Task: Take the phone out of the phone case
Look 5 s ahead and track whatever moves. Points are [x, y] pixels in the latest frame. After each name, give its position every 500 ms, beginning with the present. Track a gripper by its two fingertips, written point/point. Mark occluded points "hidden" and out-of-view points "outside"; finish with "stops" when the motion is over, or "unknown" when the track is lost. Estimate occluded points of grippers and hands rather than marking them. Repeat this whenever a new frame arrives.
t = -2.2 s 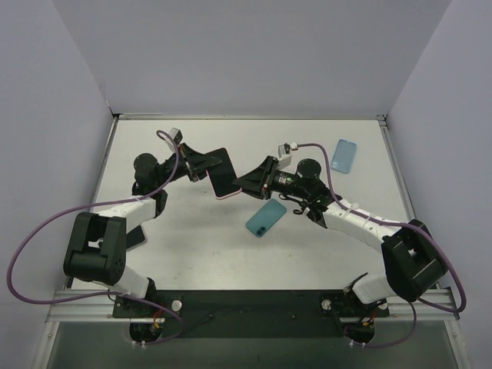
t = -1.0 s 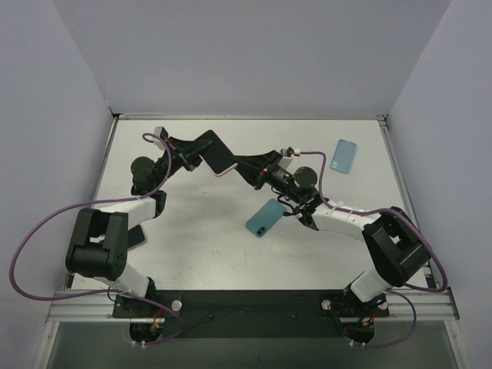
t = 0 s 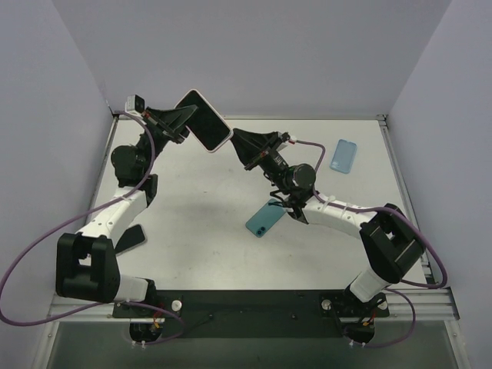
pink phone case: [204, 121] [192, 118] [200, 131] [210, 141] [215, 147] [215, 147] [215, 147] [215, 147] [215, 147] [213, 147] [207, 146]
teal phone with black screen: [204, 121] [192, 118] [200, 131] [210, 141] [215, 147] [215, 147] [215, 147] [215, 147] [215, 147] [213, 147] [207, 146]
robot's left gripper: [198, 106]/[196, 105] [179, 99]/[176, 99] [196, 116]/[194, 115] [205, 123]/[204, 123] [212, 132]/[211, 130] [212, 132]/[211, 131] [212, 132]/[211, 131] [212, 132]/[211, 130] [212, 132]/[211, 130] [211, 131]/[210, 130] [207, 131]/[207, 130]
robot's right gripper: [232, 130]/[228, 133] [232, 153]/[232, 157] [253, 143]/[264, 147] [242, 163]/[256, 163] [243, 162]/[258, 163] [240, 161]/[255, 163] [245, 162]/[260, 163] [246, 161]/[260, 163] [243, 160]/[257, 162] [240, 161]/[254, 163] [230, 167]/[244, 169]

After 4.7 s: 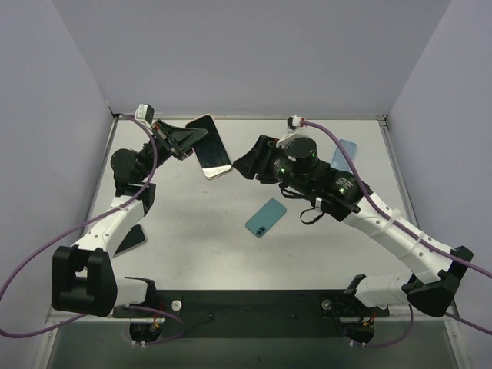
pink phone case: [209, 147] [205, 146] [201, 145] [194, 148] [190, 147] [187, 146] [227, 143] [282, 158] hidden hidden [307, 204]
teal phone with black screen: [209, 147] [205, 146] [201, 145] [194, 148] [190, 147] [187, 146] [227, 143] [282, 157] hidden hidden [307, 204]
robot's left gripper: [208, 131]/[208, 130] [205, 129]/[205, 128] [202, 128]/[202, 126] [201, 128]/[199, 127] [196, 129]/[194, 126] [189, 128]/[187, 126] [209, 147]/[199, 135] [217, 162]/[210, 149] [227, 173]/[231, 159] [226, 179]/[231, 165] [225, 180]/[231, 166]
robot's right gripper: [233, 164]/[247, 166] [227, 165]/[242, 167] [221, 168]/[235, 170] [208, 174]/[220, 176] [199, 167]/[207, 172] [194, 159]/[195, 161] [221, 152]/[221, 154] [287, 165]/[290, 166] [314, 207]/[317, 207] [310, 211]/[316, 212] [310, 211]/[315, 211]

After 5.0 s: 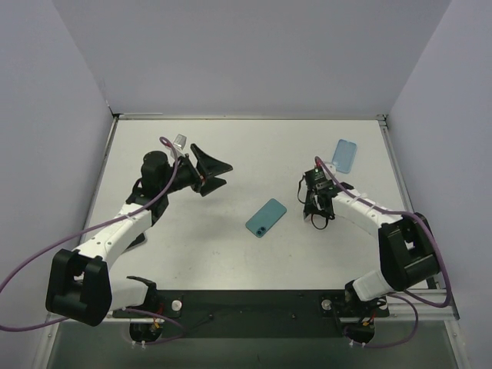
pink phone case: [307, 204] [307, 204] [304, 202] [301, 202] [331, 201] [353, 200] stops
teal phone with black screen: [307, 204] [307, 203] [292, 197] [281, 193] stops
black phone in clear case: [126, 241] [126, 241] [126, 241] [126, 241] [126, 241] [126, 241] [126, 241] [126, 241] [125, 238] [142, 204] [149, 190]
robot's left gripper: [225, 181]/[231, 167] [227, 184]/[233, 170] [240, 197]/[249, 184] [249, 210]/[259, 199] [248, 212]/[263, 205] [201, 207]/[222, 198] [143, 242]/[161, 222] [126, 257]/[138, 234] [124, 251]/[132, 228] [137, 215]/[153, 197] [167, 199]/[188, 189]
robot's right gripper: [310, 211]/[315, 211] [309, 209]/[312, 210] [303, 208]/[306, 208] [295, 206]/[298, 206] [320, 207]/[322, 209] [343, 192]/[358, 214] [335, 188]/[355, 207] [326, 186]/[347, 205] [324, 186]/[344, 203] [317, 188]/[339, 204] [317, 187]/[338, 204]

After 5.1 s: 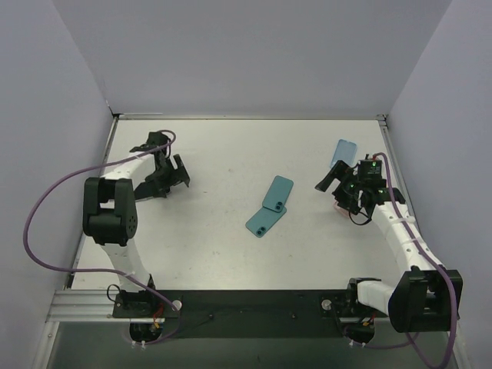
black phone in clear case: [149, 189] [149, 189] [148, 192] [142, 202] stops
robot's left gripper: [165, 196]/[187, 186] [159, 163]/[178, 151] [164, 184]/[184, 173] [154, 202]/[176, 190] [134, 221]/[153, 205] [137, 218]/[155, 202] [141, 214]/[158, 197] stops
robot's right gripper: [317, 187]/[338, 204] [316, 187]/[338, 203] [316, 187]/[337, 203] [313, 187]/[334, 203] [311, 190]/[331, 206] [309, 190]/[329, 206] [309, 190]/[329, 206] [308, 192]/[328, 208] stops

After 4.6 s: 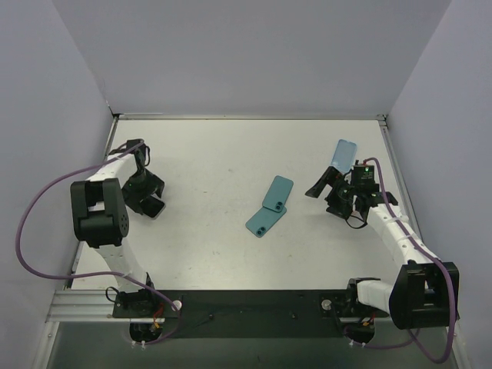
black phone in clear case: [146, 201] [146, 201] [146, 201] [145, 200] [174, 198] [210, 196] [224, 196] [228, 194] [241, 186] [248, 178] [245, 178]
robot's left gripper: [141, 214]/[158, 198] [142, 218]/[158, 201] [148, 218]/[162, 200] [149, 217]/[162, 200] [158, 216]/[174, 203] [205, 215]/[224, 208] [215, 213]/[234, 207] [216, 211]/[235, 204] [219, 186]/[229, 176] [233, 179]/[233, 168] [238, 177]/[237, 168]
robot's right gripper: [307, 194]/[327, 209] [306, 195]/[325, 210] [305, 196]/[325, 211] [305, 196]/[325, 211] [304, 191]/[323, 207] [262, 171]/[280, 186] [229, 182]/[244, 195] [226, 188]/[228, 190] [254, 172]/[256, 174] [248, 170]/[248, 172] [250, 167]/[250, 169]

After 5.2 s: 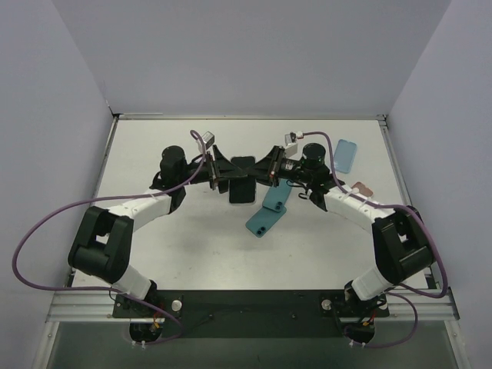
black phone in clear case: [242, 180] [242, 179] [241, 176] [237, 176] [233, 170] [229, 164] [227, 162] [221, 146] [214, 130] [207, 116] [200, 103]
robot's left gripper: [245, 183]/[246, 173] [246, 178]/[246, 173] [246, 177]/[246, 175] [243, 178]/[243, 177] [236, 165]/[235, 163] [234, 165]/[234, 163] [231, 162]/[230, 161] [227, 147]/[226, 145] [217, 128]/[216, 126] [211, 108]/[209, 106] [203, 98]/[202, 97]
robot's right gripper: [243, 172]/[244, 173] [243, 172]/[243, 173] [242, 168]/[242, 169] [248, 163]/[253, 172] [251, 177]/[255, 183] [244, 180]/[246, 184] [239, 175]/[239, 177] [237, 157]/[236, 160] [230, 139]/[228, 142] [226, 120]/[223, 124] [222, 111]/[218, 115]

